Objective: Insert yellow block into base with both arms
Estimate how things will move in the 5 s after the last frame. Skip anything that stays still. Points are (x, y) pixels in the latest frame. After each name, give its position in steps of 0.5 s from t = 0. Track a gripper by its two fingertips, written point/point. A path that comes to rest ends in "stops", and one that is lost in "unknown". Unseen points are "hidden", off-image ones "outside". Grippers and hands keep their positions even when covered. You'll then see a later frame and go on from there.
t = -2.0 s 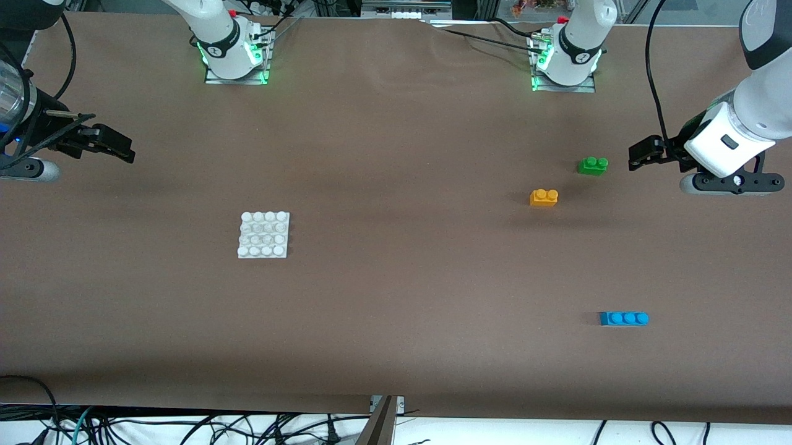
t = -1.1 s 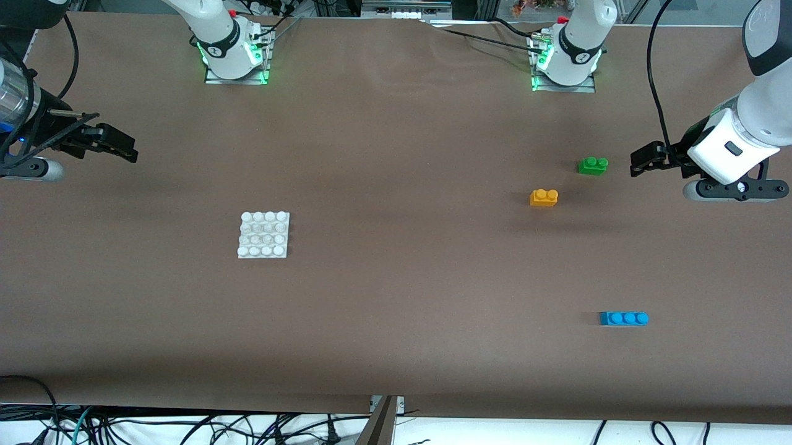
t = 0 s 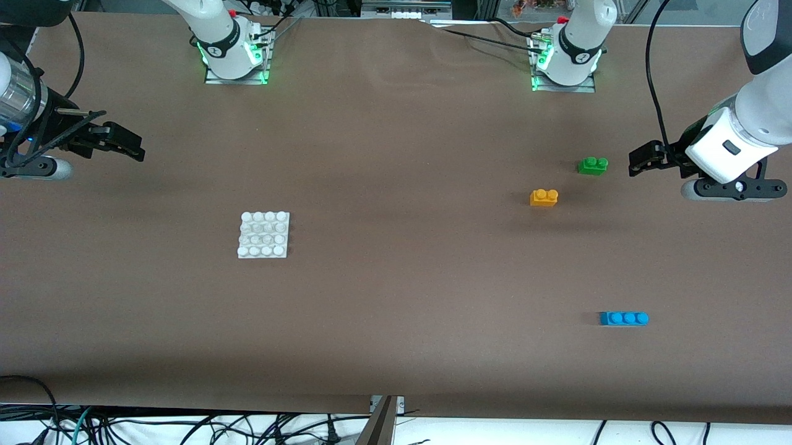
robot's right gripper: (93, 153)/(141, 156) (93, 153)/(140, 156) (93, 153)/(140, 156) (98, 156)/(145, 159) (147, 193)/(188, 194) (204, 229)/(239, 231) (222, 229)/(254, 233) (233, 231)/(264, 235) (231, 230)/(262, 234) (229, 233)/(260, 237) (227, 235)/(254, 239)

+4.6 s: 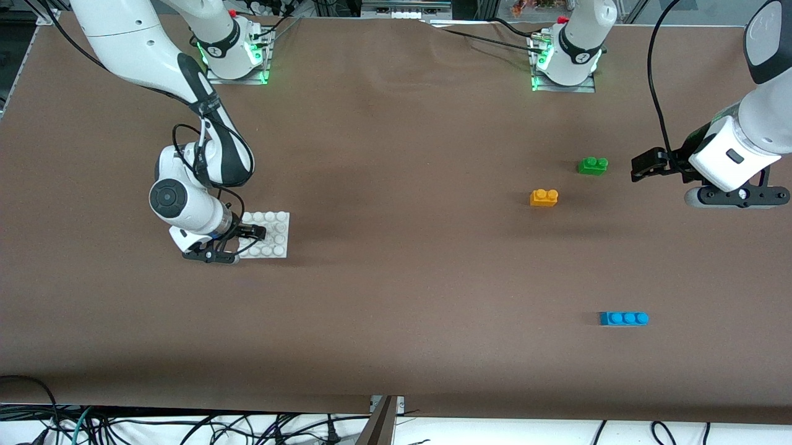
white studded base: (264, 235) (260, 236) (263, 237) (282, 237) (314, 233) (355, 226) (393, 219) (418, 208) (429, 203) (435, 206) (439, 208)
robot's right gripper: (228, 234)/(258, 237) (229, 235)/(255, 239) (239, 238)/(258, 241) (258, 239)/(273, 241) (290, 234)/(305, 237) (334, 224)/(350, 228) (370, 220)/(386, 223) (397, 209)/(413, 209) (405, 203)/(421, 203) (408, 206)/(425, 205) (368, 218)/(404, 220)

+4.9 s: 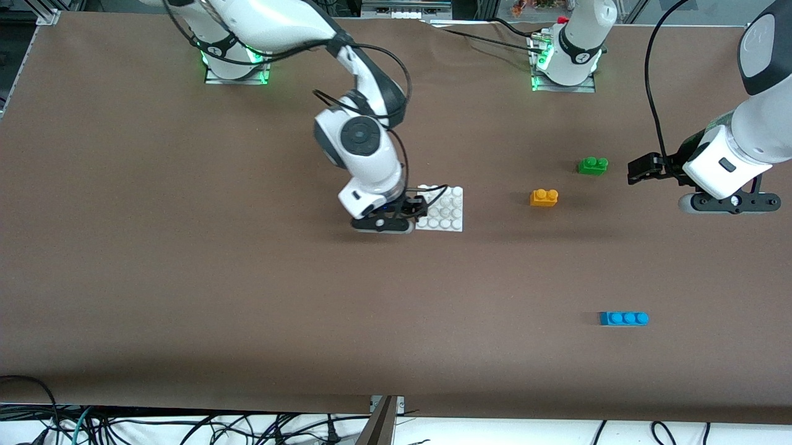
yellow block: (543, 198) (543, 198) (543, 198) (543, 198) (543, 198) (543, 198) (543, 198) (543, 198) (539, 197) (518, 192) (464, 183)
robot's left gripper: (630, 179)/(677, 180) (624, 175)/(670, 177) (572, 178)/(613, 183) (549, 191)/(584, 195) (540, 188)/(573, 192) (535, 191)/(567, 196) (530, 192)/(561, 197) (531, 193)/(556, 197) (532, 194)/(553, 197) (512, 186)/(535, 192) (439, 169)/(462, 174)
robot's right gripper: (380, 217)/(414, 219) (272, 221)/(312, 226) (162, 176)/(206, 177) (106, 129)/(153, 126) (101, 132)/(148, 129) (84, 142)/(132, 140) (88, 138)/(135, 139) (93, 144)/(140, 145) stops

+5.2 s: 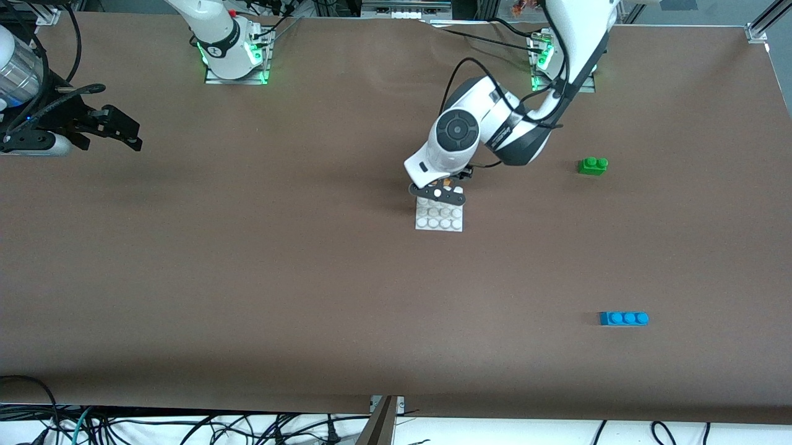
yellow block: (447, 180) (452, 200) (450, 203) (445, 200) stops
robot's left gripper: (428, 170)/(450, 175) (438, 192)/(460, 196) (437, 193)/(459, 197) (433, 191)/(454, 195) (429, 191)/(450, 196) (431, 194)/(452, 196) (426, 192)/(453, 195) (430, 196)/(463, 198) (504, 187)/(548, 181) (610, 200)/(656, 196) (619, 181)/(667, 181)

